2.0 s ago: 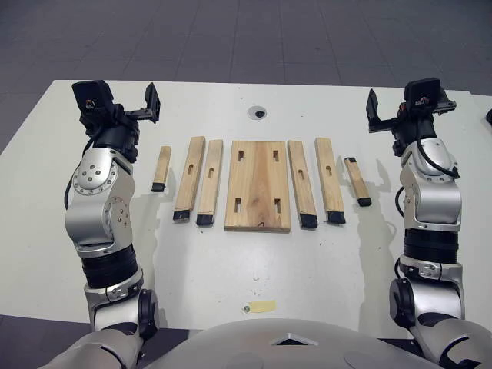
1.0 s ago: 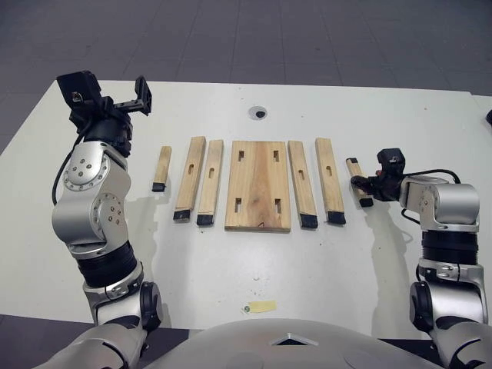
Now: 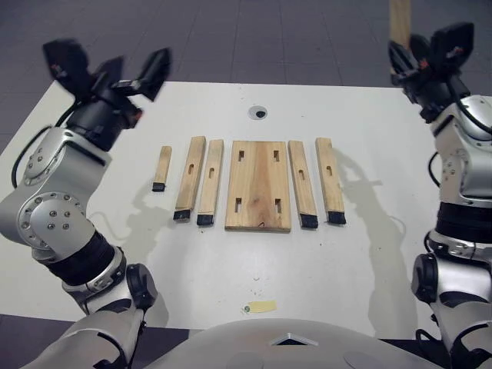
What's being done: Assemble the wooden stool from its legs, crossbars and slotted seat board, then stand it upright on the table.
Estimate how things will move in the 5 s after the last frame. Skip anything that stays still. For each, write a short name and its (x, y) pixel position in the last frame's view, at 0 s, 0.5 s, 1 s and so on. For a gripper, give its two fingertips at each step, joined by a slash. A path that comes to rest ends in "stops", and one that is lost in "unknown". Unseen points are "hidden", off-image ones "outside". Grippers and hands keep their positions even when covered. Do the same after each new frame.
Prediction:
short wooden crossbar: (401, 19) (287, 50) (271, 72) (271, 74) (272, 79) (225, 98) (161, 126) (178, 143) (182, 149) stops
left gripper: (123, 57)/(168, 49) (250, 53)/(289, 52) (264, 52)/(286, 48) (263, 53)/(276, 51) (262, 56)/(272, 56) (212, 77)/(222, 77) (143, 109)/(154, 109) (161, 127)/(172, 126) (167, 135)/(177, 133) (168, 138)/(177, 137) (171, 138)/(181, 137)
right gripper: (390, 42)/(413, 35) (284, 73)/(303, 61) (267, 92)/(284, 77) (267, 93)/(283, 79) (265, 103)/(285, 85) (286, 94)/(322, 72) (335, 56)/(388, 44) (350, 50)/(404, 49) (343, 52)/(397, 49) (338, 52)/(392, 48) (312, 44)/(368, 31)

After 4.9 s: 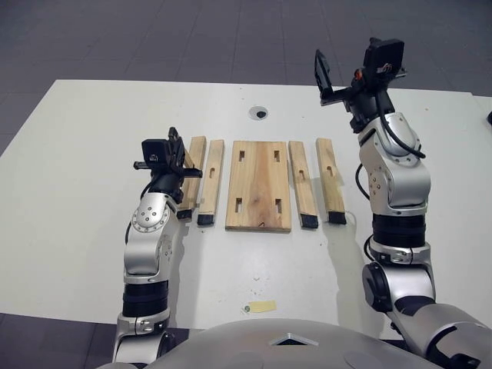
left gripper: (171, 138)/(181, 136) (173, 139)/(183, 138) (173, 140)/(183, 139) (157, 116)/(182, 121) (141, 93)/(182, 102) (129, 72)/(180, 82) (123, 56)/(176, 62) (116, 40)/(173, 41) (135, 64)/(187, 64) (149, 72)/(199, 72) (134, 48)/(189, 49)
right gripper: (317, 50)/(373, 38) (288, 18)/(349, 2) (284, 20)/(344, 3) (284, 21)/(343, 4) (284, 21)/(343, 5) (284, 23)/(343, 7) (286, 25)/(344, 11) (288, 28)/(345, 15) (289, 31)/(346, 19) (291, 38)/(346, 26) (296, 44)/(350, 33)

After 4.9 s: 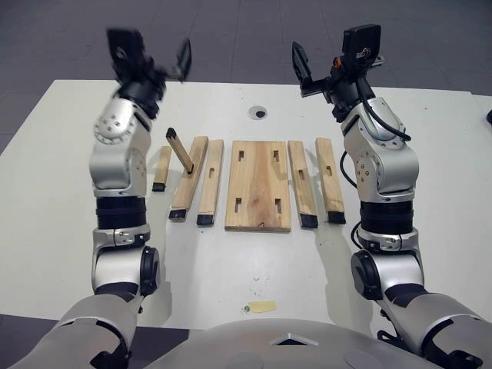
short wooden crossbar: (180, 151) (182, 150) (183, 150) (184, 150) (181, 150) (182, 150) (176, 131) (213, 64) (231, 53) (238, 60) (235, 68)
slotted wooden leg: (190, 178) (190, 178) (190, 178) (190, 178) (190, 178) (190, 178) (186, 157) (230, 97) (246, 86) (253, 88) (261, 87)
left gripper: (132, 38)/(188, 38) (141, 90)/(193, 91) (149, 143)/(197, 144) (156, 187)/(200, 189) (157, 198)/(197, 200) (168, 194)/(194, 196) (166, 180)/(189, 181) (197, 129)/(220, 139) (209, 118)/(232, 131) (214, 120)/(237, 134) (219, 120)/(241, 136)
right gripper: (294, 42)/(348, 31) (304, 52)/(358, 42) (313, 62)/(367, 54) (321, 71)/(374, 63) (319, 73)/(372, 65) (318, 71)/(370, 62) (316, 71)/(357, 74) (268, 30)/(289, 36) (261, 24)/(278, 29) (268, 29)/(283, 32) (274, 28)/(290, 32)

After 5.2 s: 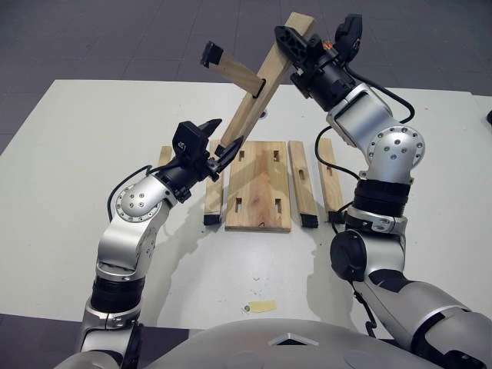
short wooden crossbar: (234, 71) (270, 50) (288, 51) (292, 38) (303, 75) (314, 113) (312, 125) (299, 129) (296, 134) (291, 139) (287, 143)
slotted wooden leg: (264, 86) (300, 71) (317, 73) (321, 63) (330, 98) (340, 134) (338, 141) (335, 135) (336, 135) (332, 135) (328, 134)
slotted wooden seat board: (258, 185) (259, 185) (260, 178) (263, 159) (263, 159) (262, 159) (262, 159) (263, 159) (267, 158) (270, 158) (273, 157)
slotted wooden leg: (302, 184) (302, 184) (302, 184) (302, 184) (302, 184) (302, 184) (302, 184) (303, 184) (308, 184) (312, 183) (317, 182)
left gripper: (221, 120)/(243, 137) (224, 163)/(246, 195) (243, 183)/(254, 226) (244, 155)/(259, 194) (168, 92)/(199, 98) (93, 28)/(138, 3) (108, 32)/(152, 8) (114, 30)/(157, 6) (115, 28)/(158, 1) (130, 32)/(178, 5) (146, 35)/(197, 10)
right gripper: (276, 28)/(293, 32) (321, 9)/(338, 13) (340, 15)/(357, 19) (349, 3)/(367, 9) (359, 48)/(374, 54) (370, 94)/(381, 98) (365, 105)/(376, 109) (357, 96)/(371, 101) (353, 98)/(369, 103) (343, 100)/(361, 105) (333, 102)/(353, 106)

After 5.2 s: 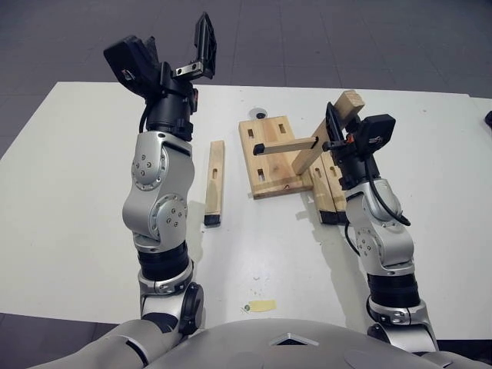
slotted wooden leg: (335, 181) (335, 181) (335, 181) (335, 181) (335, 181) (336, 180) (339, 179) (343, 178) (344, 178) (347, 170) (322, 95)
left gripper: (152, 36)/(205, 12) (159, 40)/(211, 18) (165, 43)/(218, 24) (169, 43)/(221, 25) (142, 40)/(197, 20) (59, 33)/(117, 4) (74, 37)/(131, 10) (89, 41)/(145, 16) (100, 47)/(156, 23) (106, 55)/(162, 34) (156, 28)/(214, 18)
right gripper: (329, 102)/(350, 107) (324, 111)/(345, 115) (318, 121)/(341, 123) (335, 96)/(377, 97) (403, 34)/(459, 33) (338, 171)/(373, 168) (338, 177)/(370, 173) (337, 183)/(366, 179) (337, 187)/(362, 182) (341, 182)/(361, 175) (314, 121)/(341, 108)

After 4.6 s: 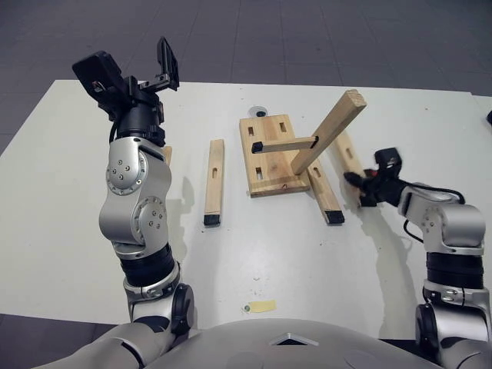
slotted wooden leg: (321, 182) (321, 182) (321, 182) (321, 182) (321, 182) (321, 182) (321, 182) (321, 182) (321, 182) (323, 173) (323, 167)
slotted wooden leg: (352, 163) (315, 78) (291, 32) (279, 54) (269, 68) (265, 67) (251, 66) (171, 8) (169, 97) (190, 113) (206, 124)
left gripper: (108, 57)/(163, 37) (168, 21)/(227, 14) (219, 0)/(278, 0) (234, 0)/(282, 0) (233, 0)/(262, 0) (232, 0)/(252, 0) (215, 0)/(232, 0) (71, 0)/(91, 0) (126, 53)/(138, 48) (154, 71)/(165, 66) (174, 83)/(185, 79)
right gripper: (344, 175)/(364, 169) (306, 108)/(335, 93) (285, 70)/(316, 48) (282, 89)/(309, 65) (278, 109)/(300, 85) (276, 110)/(297, 86) (292, 91)/(326, 57) (423, 0)/(488, 0) (326, 175)/(358, 152) (322, 179)/(351, 160) (313, 178)/(337, 162)

